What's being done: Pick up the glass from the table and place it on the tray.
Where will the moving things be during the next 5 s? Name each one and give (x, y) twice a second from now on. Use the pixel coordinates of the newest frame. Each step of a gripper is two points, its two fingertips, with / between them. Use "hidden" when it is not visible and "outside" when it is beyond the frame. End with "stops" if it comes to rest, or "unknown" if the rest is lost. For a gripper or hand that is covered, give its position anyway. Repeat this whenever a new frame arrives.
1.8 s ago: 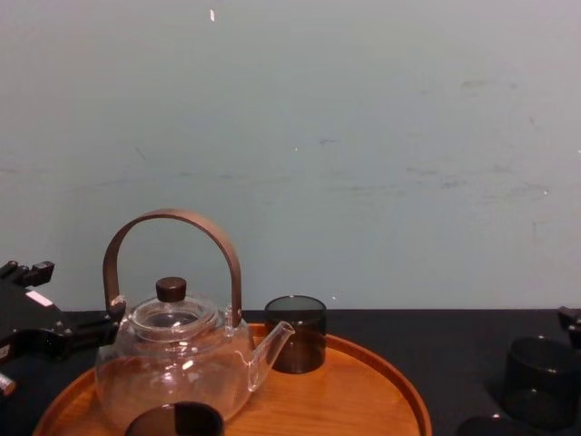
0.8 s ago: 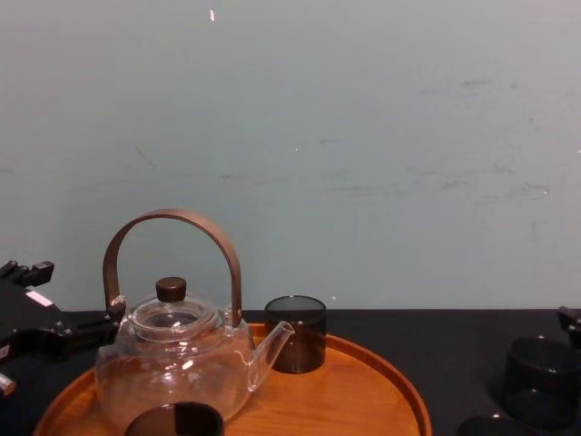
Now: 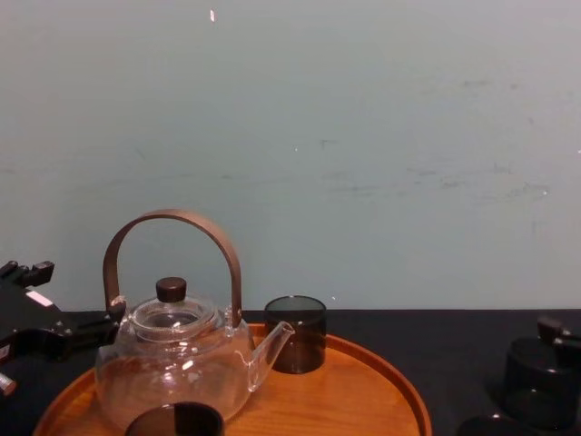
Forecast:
smoky glass cup: (498, 434) (498, 434) (498, 434) (498, 434) (498, 434) (498, 434) (494, 434) (490, 434) (485, 434) stops
right gripper: (543, 327)/(579, 292) (514, 384)/(579, 337) (497, 426)/(572, 374) (489, 434)/(567, 401) (480, 434)/(560, 422) (469, 434)/(547, 434) (459, 434)/(530, 434) (450, 434)/(513, 434) (440, 434)/(495, 434) stops

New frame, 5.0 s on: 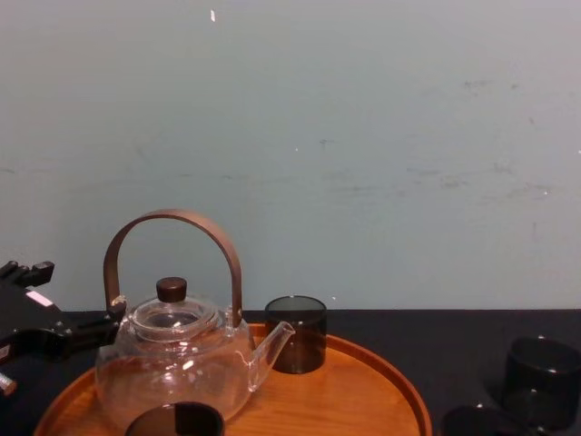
smoky glass cup: (483, 434) (479, 406) (399, 389) (328, 388) (311, 406) (295, 424) (291, 433) (292, 432) (289, 434) stops
right gripper: (438, 434)/(493, 434) (433, 433)/(491, 387) (352, 420)/(412, 368) (281, 420)/(345, 366) (267, 428)/(329, 385) (253, 434)/(312, 403) (249, 434)/(309, 413) (250, 434)/(310, 412) (246, 434)/(313, 413) (262, 434)/(330, 424) (331, 434)/(398, 427)

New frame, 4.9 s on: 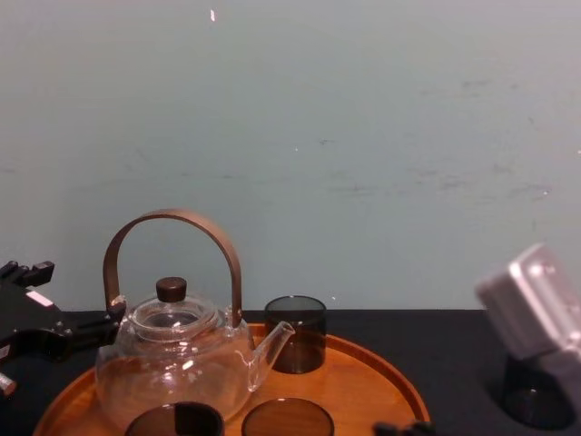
right gripper: (310, 434)/(378, 432) (415, 432)/(479, 403) (519, 429)/(579, 374) (556, 408)/(579, 359) (555, 396)/(579, 349) (529, 381)/(579, 341) (518, 376)/(578, 344) (511, 374)/(574, 347) (509, 374)/(570, 351) stops

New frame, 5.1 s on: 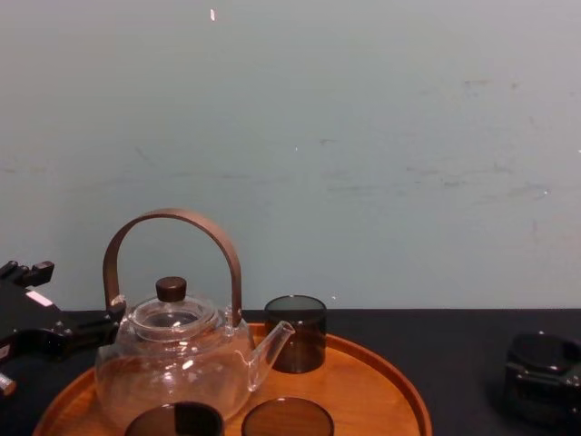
smoky glass cup: (545, 379) (512, 352) (454, 337) (407, 338) (373, 347) (349, 357) (343, 369) (342, 379) stops
right gripper: (508, 372)/(566, 351) (476, 348)/(534, 322) (420, 334)/(476, 304) (373, 336)/(427, 304) (340, 346)/(392, 312) (315, 358)/(367, 322) (310, 371)/(362, 333) (310, 376)/(362, 337) (310, 377)/(364, 339) (335, 372)/(391, 336) (394, 356)/(453, 322)

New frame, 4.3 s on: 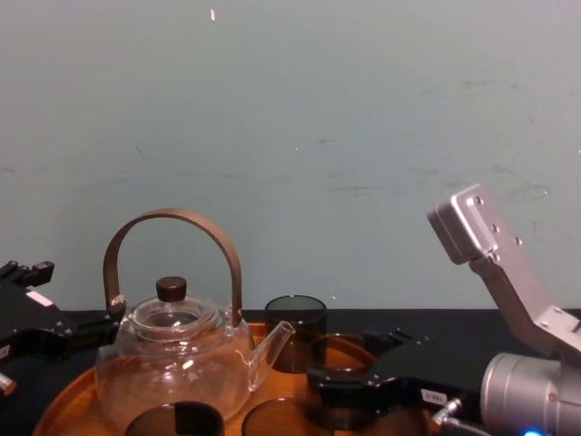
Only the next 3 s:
right gripper: (311, 378)/(367, 342) (370, 362)/(428, 327) (429, 346)/(490, 313) (488, 331)/(552, 299) (494, 327)/(558, 296) (508, 328)/(574, 298) (532, 334)/(579, 303)

